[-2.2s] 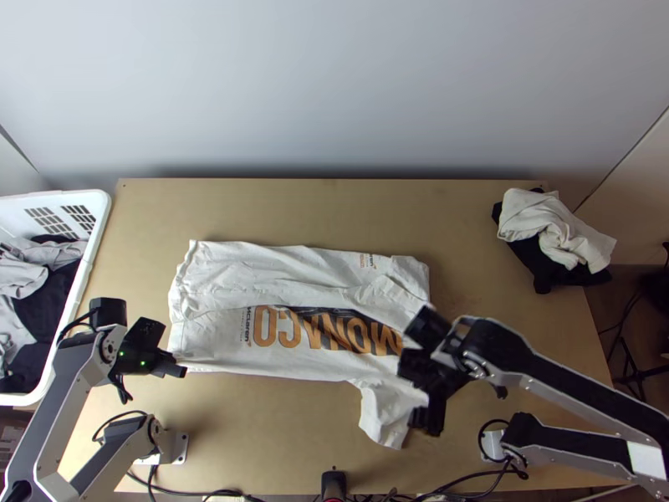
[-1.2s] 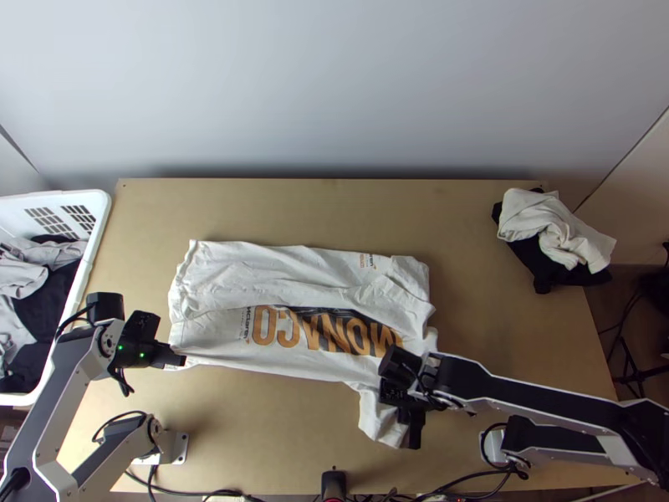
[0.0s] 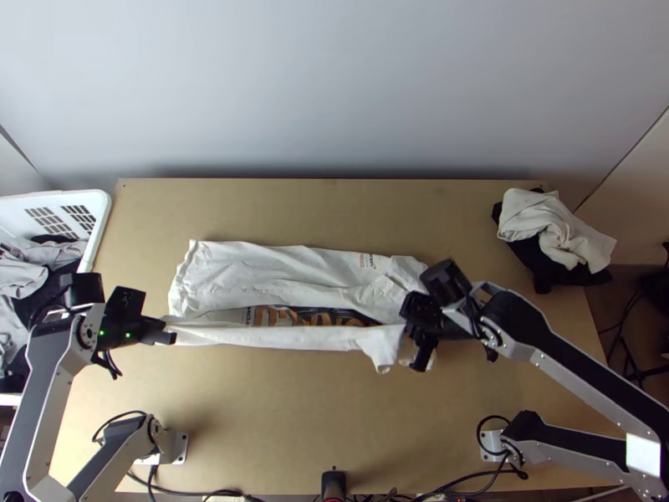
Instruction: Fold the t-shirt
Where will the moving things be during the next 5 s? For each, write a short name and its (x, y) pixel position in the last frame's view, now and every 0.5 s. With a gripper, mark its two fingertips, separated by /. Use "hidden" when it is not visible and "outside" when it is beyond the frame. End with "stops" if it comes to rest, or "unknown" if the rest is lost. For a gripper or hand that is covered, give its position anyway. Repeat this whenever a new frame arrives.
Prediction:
white printed t-shirt: (304, 301) (302, 290) (302, 283) (303, 275) stops
robot's left gripper: (164, 326)/(164, 326) (162, 290)/(162, 290) (166, 259)/(166, 259) (177, 237)/(177, 237) (188, 238)/(188, 238) (194, 246)/(194, 246) (169, 241)/(197, 245) (162, 266)/(191, 270) (172, 274)/(200, 279) (192, 278)/(201, 279) (198, 267)/(200, 267)
robot's right gripper: (403, 330)/(403, 330) (406, 287)/(407, 287) (406, 254)/(406, 254) (409, 235)/(409, 235) (407, 234)/(407, 234) (404, 238)/(404, 237) (392, 235)/(417, 212) (359, 263)/(381, 232) (346, 296)/(364, 262) stops

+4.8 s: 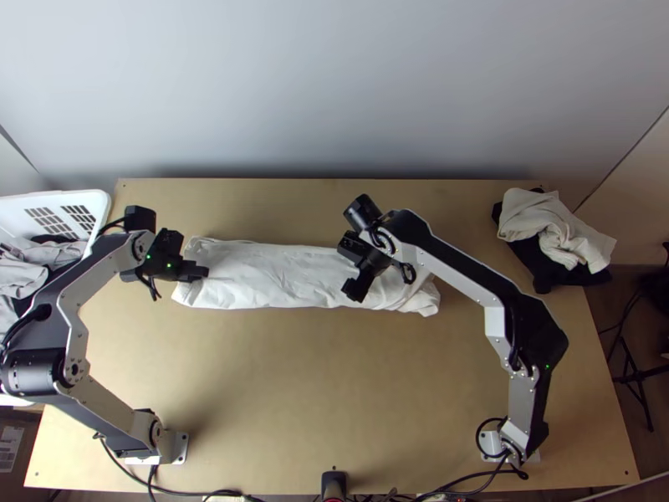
white printed t-shirt: (305, 275) (307, 272) (313, 267) (329, 265) (355, 268) (366, 269) (370, 272) (374, 273) stops
robot's left gripper: (197, 276)/(199, 276) (200, 251)/(203, 251) (219, 228)/(221, 228) (255, 223)/(257, 223) (318, 228)/(320, 228) (374, 246)/(376, 247) (402, 268)/(404, 270) (404, 270)/(423, 281) (343, 243)/(370, 256) (305, 269)/(331, 282) (310, 280)/(335, 295)
robot's right gripper: (348, 294)/(366, 264) (348, 302)/(366, 274) (353, 291)/(373, 264) (385, 264)/(410, 238) (427, 267)/(457, 244) (442, 271)/(475, 251) (451, 273)/(485, 254) (453, 277)/(486, 260) (426, 282)/(455, 258) (381, 294)/(404, 268) (401, 314)/(425, 290)

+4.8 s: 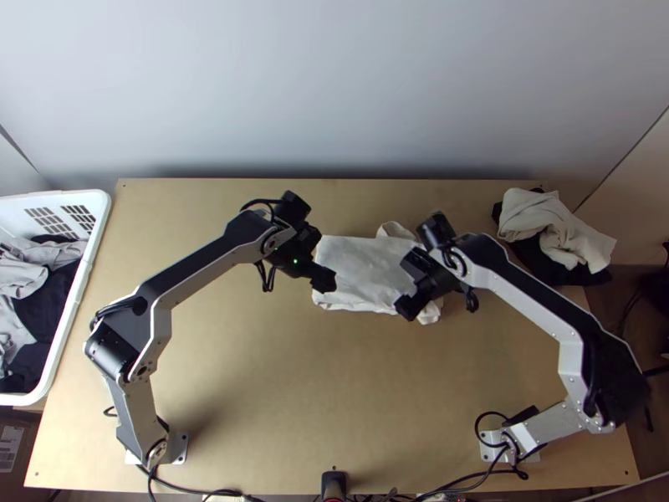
white printed t-shirt: (376, 274) (376, 274) (376, 274) (377, 273) (380, 271) (402, 250) (430, 225) (518, 199) (553, 195) (553, 205) (553, 216)
robot's left gripper: (309, 278)/(335, 291) (301, 276)/(327, 290) (256, 274)/(285, 287) (225, 284)/(255, 296) (216, 287)/(246, 299) (213, 288)/(243, 300) (204, 292)/(235, 302) (195, 297)/(227, 304) (191, 304)/(222, 311) (176, 312)/(208, 319) (161, 314)/(193, 320)
robot's right gripper: (396, 313)/(420, 289) (393, 308)/(416, 277) (372, 319)/(385, 281) (361, 322)/(370, 285) (367, 297)/(370, 287) (389, 266)/(392, 262) (432, 211)/(436, 207) (526, 181)/(533, 179) (630, 179)/(637, 178) (616, 193)/(623, 192) (541, 200)/(546, 199)

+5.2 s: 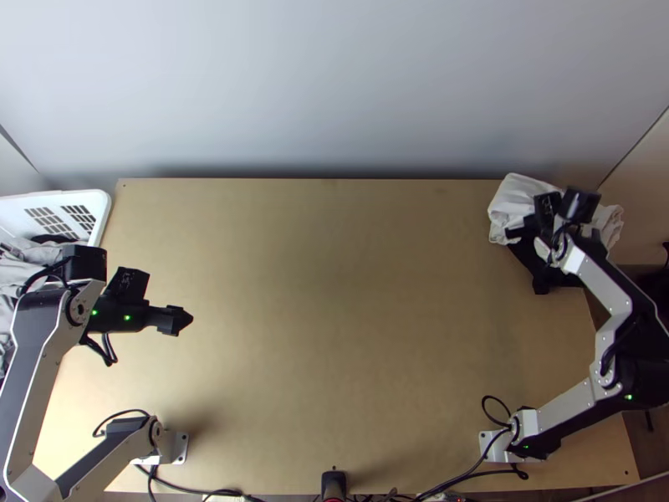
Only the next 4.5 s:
robot's left gripper: (160, 316)/(193, 322) (163, 317)/(195, 322) (165, 319)/(197, 324) (160, 312)/(194, 318) (153, 297)/(188, 303) (138, 278)/(178, 285) (118, 297)/(163, 302) (129, 318)/(169, 318) (131, 323)/(171, 323) (132, 324)/(172, 323)
robot's right gripper: (532, 216)/(537, 215) (537, 225)/(579, 221) (542, 192)/(585, 191) (527, 234)/(563, 234) (546, 202)/(586, 207) (505, 183)/(550, 184) (469, 259)/(513, 253) (479, 301)/(524, 297) (478, 309)/(521, 305) (478, 309)/(521, 306)

